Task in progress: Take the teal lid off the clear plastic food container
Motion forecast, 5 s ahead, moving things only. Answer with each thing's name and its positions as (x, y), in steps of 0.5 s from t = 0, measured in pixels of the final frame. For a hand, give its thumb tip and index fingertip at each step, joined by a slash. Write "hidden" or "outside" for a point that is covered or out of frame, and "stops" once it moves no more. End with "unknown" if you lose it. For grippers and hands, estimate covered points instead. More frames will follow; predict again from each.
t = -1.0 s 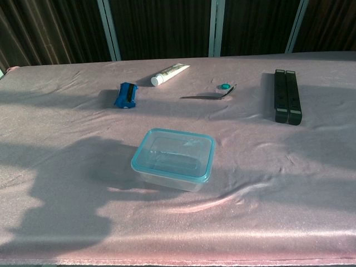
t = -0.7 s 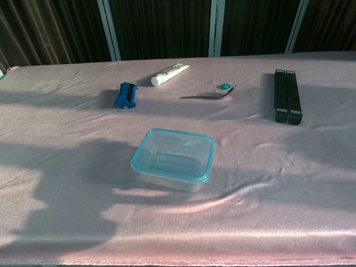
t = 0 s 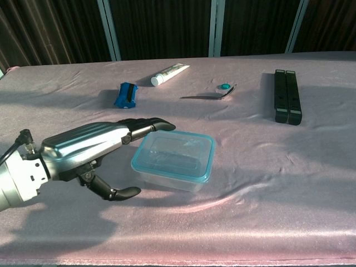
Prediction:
teal plastic lid: (175, 154) (175, 154) (176, 152) (182, 154) (186, 155) (187, 157) (185, 158) (183, 157) (182, 156) (182, 154) (181, 152)
clear plastic food container: (174, 161) (174, 161) (175, 159) (181, 161) (185, 163) (186, 165) (184, 165) (182, 165) (181, 165) (180, 165) (179, 170)
left robot hand: (140, 190)/(175, 127) (165, 182)/(197, 129) (164, 176)/(193, 127) (172, 179)/(199, 129) (178, 182)/(203, 131) (177, 185)/(203, 132) (175, 185)/(202, 133) (172, 186)/(200, 134) (170, 186)/(198, 135) (168, 188)/(196, 137) (165, 194)/(196, 141)
right robot hand: outside outside outside outside (268, 190)/(249, 164) (221, 186)/(209, 165) (211, 191)/(202, 173) (205, 188)/(202, 172) (204, 182)/(202, 166) (203, 172)/(202, 155) (201, 161)/(199, 145)

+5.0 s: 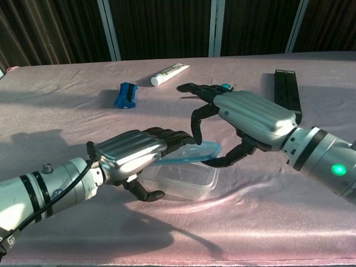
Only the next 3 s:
teal plastic lid: (181, 152) (185, 154) (190, 142) (194, 120) (249, 101) (270, 136) (267, 144)
clear plastic food container: (179, 170) (182, 173) (189, 167) (184, 172) stops
left robot hand: (165, 194)/(196, 141) (166, 196)/(199, 142) (168, 171)/(198, 117) (135, 134)/(160, 76) (62, 105)/(82, 48) (16, 127)/(34, 77) outside
right robot hand: (201, 161)/(199, 145) (199, 165)/(207, 152) (200, 152)/(214, 144) (204, 131)/(223, 130) (255, 110)/(271, 107) (279, 159)/(279, 145) outside

